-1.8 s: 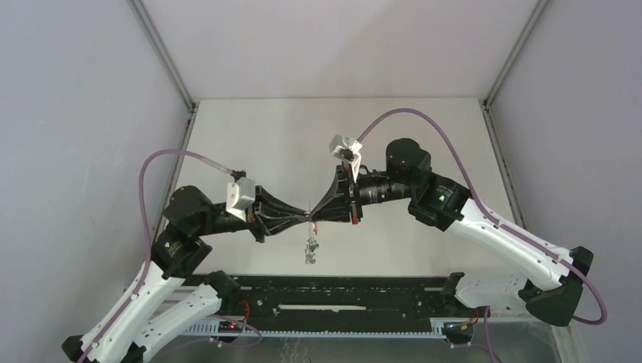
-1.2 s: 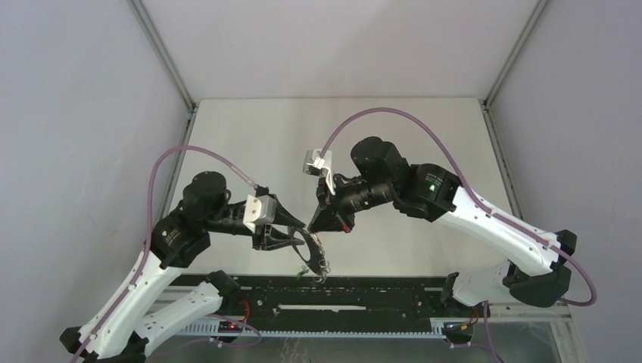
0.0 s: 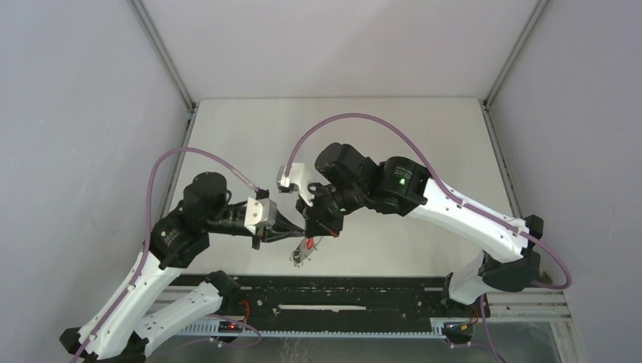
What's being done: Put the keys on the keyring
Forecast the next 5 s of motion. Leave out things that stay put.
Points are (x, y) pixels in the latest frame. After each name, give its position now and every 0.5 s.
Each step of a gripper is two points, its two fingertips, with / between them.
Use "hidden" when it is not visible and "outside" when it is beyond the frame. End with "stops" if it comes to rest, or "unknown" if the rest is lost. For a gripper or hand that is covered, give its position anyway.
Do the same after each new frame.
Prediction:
key with green tag: (304, 260) (303, 269) (307, 263) (312, 258) (314, 255) (315, 255) (319, 263) (318, 265) (321, 265) (316, 267) (315, 267)
robot's left gripper: (304, 233)/(304, 233) (303, 236)/(303, 238) (302, 237)/(302, 237) (302, 233)/(302, 233) (304, 222)/(304, 222) (304, 222)/(304, 222) (304, 222)/(304, 222) (304, 223)/(304, 223) (304, 226)/(304, 230) (303, 239)/(301, 251) (303, 242)/(303, 244)
robot's right gripper: (306, 234)/(306, 234) (305, 236)/(305, 236) (304, 237)/(304, 237) (312, 233)/(313, 222) (308, 233)/(309, 226) (313, 227)/(315, 218) (306, 225)/(307, 221) (303, 227)/(304, 225) (304, 232)/(304, 232) (305, 236)/(305, 236) (301, 239)/(301, 239)

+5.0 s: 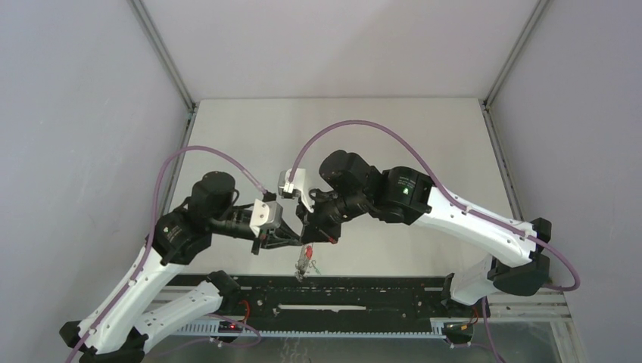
large metal keyring plate: (303, 258) (304, 255) (307, 239) (306, 239) (308, 238) (306, 238) (307, 237) (306, 237) (308, 237) (312, 239) (313, 239)
key with red tag: (309, 251) (309, 249) (312, 236) (310, 233) (311, 235) (311, 231) (311, 233) (310, 232) (311, 225) (317, 229) (316, 228)
key with green tag: (315, 267) (313, 264) (307, 259) (306, 257) (314, 252) (307, 255) (307, 254) (309, 252) (316, 250) stops
robot's left gripper: (303, 243)/(303, 243) (302, 246)/(302, 246) (304, 227)/(304, 227) (303, 224)/(303, 224) (304, 224)/(304, 224) (304, 224)/(304, 224) (304, 223)/(304, 223) (303, 224)/(303, 224) (304, 224)/(304, 224) (308, 221)/(308, 221) (308, 220)/(308, 220)
robot's right gripper: (301, 240)/(301, 240) (308, 239)/(309, 229) (314, 235)/(315, 219) (311, 225)/(311, 224) (312, 225)/(312, 225) (312, 229)/(312, 219) (309, 226)/(309, 226) (306, 231)/(306, 231) (316, 226)/(315, 218) (311, 225)/(311, 209) (308, 226)/(308, 217)

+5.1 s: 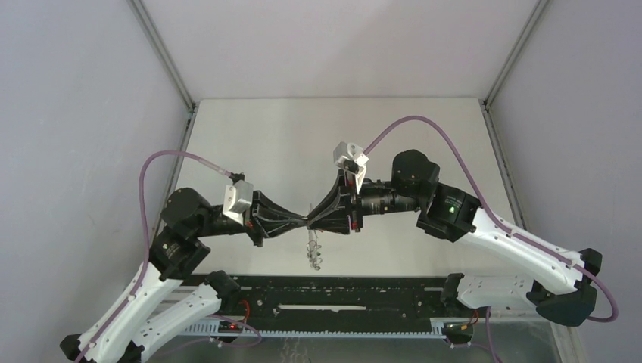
large metal keyring plate: (313, 239) (313, 239) (312, 240) (309, 249) (313, 252) (308, 256) (313, 256) (312, 256) (314, 258) (314, 252) (313, 246)
key with red tag: (316, 228) (317, 229) (318, 231) (315, 240) (315, 241) (312, 244) (313, 246) (313, 247) (313, 250) (317, 243) (318, 236)
key with green tag: (314, 254) (313, 255) (314, 254) (299, 266) (308, 265) (301, 269) (316, 264) (316, 265) (315, 268) (314, 267) (308, 262)
robot's left gripper: (308, 221)/(308, 221) (308, 222)/(308, 222) (308, 224)/(308, 225) (304, 224)/(303, 240) (304, 230)/(304, 241) (304, 238)/(303, 241) (304, 241)/(304, 241) (304, 242)/(304, 243) (303, 245)/(303, 245) (307, 238)/(307, 238) (306, 228)/(306, 228)
robot's right gripper: (307, 225)/(307, 218) (307, 222)/(307, 222) (307, 225)/(307, 225) (308, 234)/(308, 234) (308, 235)/(308, 235) (305, 239)/(305, 239) (305, 240)/(305, 240) (305, 241)/(305, 241) (302, 248)/(303, 244) (318, 249)/(320, 218) (320, 244)/(320, 226)

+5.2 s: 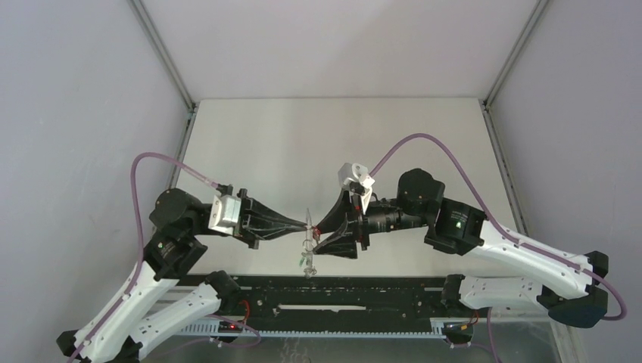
large metal keyring plate: (309, 244) (288, 240) (308, 235) (313, 235) (324, 235) (317, 237) (306, 239) (303, 230) (303, 211) (304, 191) (300, 191)
key with red tag: (316, 234) (311, 230) (318, 228) (321, 226) (315, 226) (315, 235) (315, 236) (320, 224) (312, 200) (306, 180) (316, 176)
key with green tag: (303, 260) hidden hidden (323, 245) hidden (318, 255) (307, 257) (294, 241) (299, 221) hidden hidden
robot's left gripper: (307, 227)/(307, 227) (307, 227)/(307, 227) (307, 223)/(307, 223) (308, 218)/(308, 218) (308, 218)/(308, 218) (308, 219)/(308, 219) (307, 220)/(307, 220) (307, 220)/(307, 220) (306, 191)/(306, 191) (299, 174)/(299, 174) (286, 158)/(309, 178)
robot's right gripper: (313, 250)/(312, 232) (303, 247)/(302, 232) (302, 244)/(302, 233) (325, 230)/(326, 215) (318, 232)/(317, 221) (314, 233)/(314, 232) (313, 226)/(313, 226) (324, 235)/(326, 207) (305, 243)/(320, 213) (297, 213)/(318, 195) (312, 196)/(312, 196)

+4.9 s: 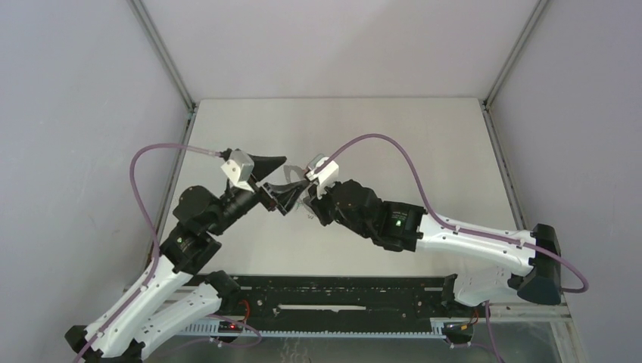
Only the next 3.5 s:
large metal keyring plate: (300, 191) hidden (335, 163) (330, 167) stops
key with red tag: (308, 178) (375, 158) (326, 155) (314, 160) stops
robot's left gripper: (288, 159)/(308, 179) (245, 136)/(274, 145) (229, 168)/(257, 176) (229, 163)/(257, 173) (235, 168)/(261, 174) (232, 171)/(256, 172) (218, 173)/(244, 172) (215, 180)/(242, 178)
robot's right gripper: (308, 196)/(308, 196) (373, 178)/(373, 178) (346, 170)/(348, 168) (321, 192)/(337, 173) (415, 149)/(443, 155) (448, 178)/(472, 191) (435, 178)/(460, 185) (434, 172)/(461, 180)

